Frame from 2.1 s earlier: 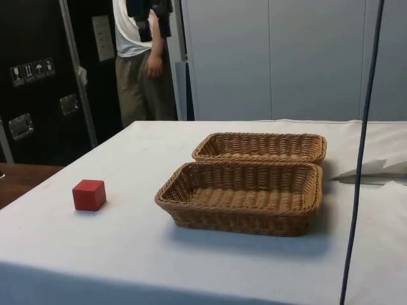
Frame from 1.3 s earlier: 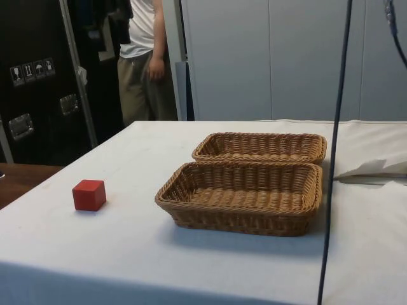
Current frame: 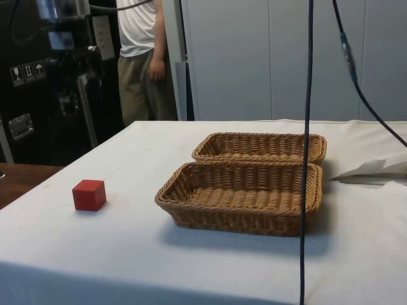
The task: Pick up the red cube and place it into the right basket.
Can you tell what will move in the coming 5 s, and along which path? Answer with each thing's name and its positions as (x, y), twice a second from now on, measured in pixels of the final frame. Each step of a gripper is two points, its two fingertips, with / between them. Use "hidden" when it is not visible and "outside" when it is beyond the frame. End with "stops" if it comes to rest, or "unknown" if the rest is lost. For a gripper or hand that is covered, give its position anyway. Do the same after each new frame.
red cube: (89, 195) (89, 195) (89, 195) (89, 195) (89, 195) (89, 195) (89, 195) (89, 195) (89, 195) (88, 192) (89, 185)
robot gripper: (65, 102)/(95, 93) (60, 130)/(89, 118) (58, 159)/(85, 142) (57, 183)/(84, 165) (58, 199)/(84, 181) (58, 188)/(83, 170) (66, 196)/(90, 179) (74, 193)/(95, 175) (72, 209)/(94, 190) (75, 205)/(92, 190) (79, 198)/(92, 186)

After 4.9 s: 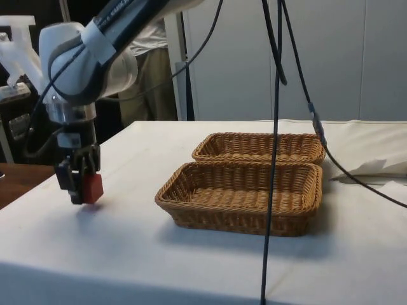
red cube: (86, 189) (98, 168) (110, 147) (122, 127) (146, 119) (173, 115) (196, 118) (215, 119) (231, 120) (246, 123) (260, 131)
robot gripper: (77, 202)/(90, 190) (88, 181)/(101, 171) (99, 160)/(112, 151) (111, 141)/(124, 133) (137, 132)/(147, 126) (165, 129)/(174, 122) (189, 131)/(196, 125) (209, 132)/(215, 125) (226, 133)/(231, 127) (242, 135)/(245, 129) (256, 143)/(258, 136)

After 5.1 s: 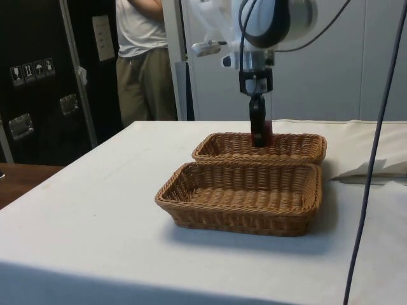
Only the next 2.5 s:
red cube: (262, 133) (264, 142) (265, 147) stops
robot gripper: (258, 146)/(260, 139) (259, 153)/(262, 145) (259, 152)/(263, 141) (243, 139)/(249, 129) (228, 127)/(235, 117) (212, 114)/(221, 105)

